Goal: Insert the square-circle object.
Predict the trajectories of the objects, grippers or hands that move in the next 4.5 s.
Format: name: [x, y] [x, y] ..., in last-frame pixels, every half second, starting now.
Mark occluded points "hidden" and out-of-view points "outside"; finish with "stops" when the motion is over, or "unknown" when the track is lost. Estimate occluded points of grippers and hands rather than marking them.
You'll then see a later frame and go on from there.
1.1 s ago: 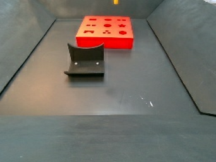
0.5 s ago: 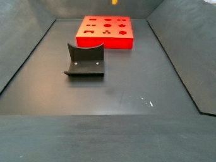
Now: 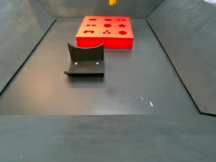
yellow square-circle peg: [113, 2] [113, 4] [114, 4] [113, 3] [113, 3] [120, 4] [121, 6] [123, 7] [124, 8] [126, 10]

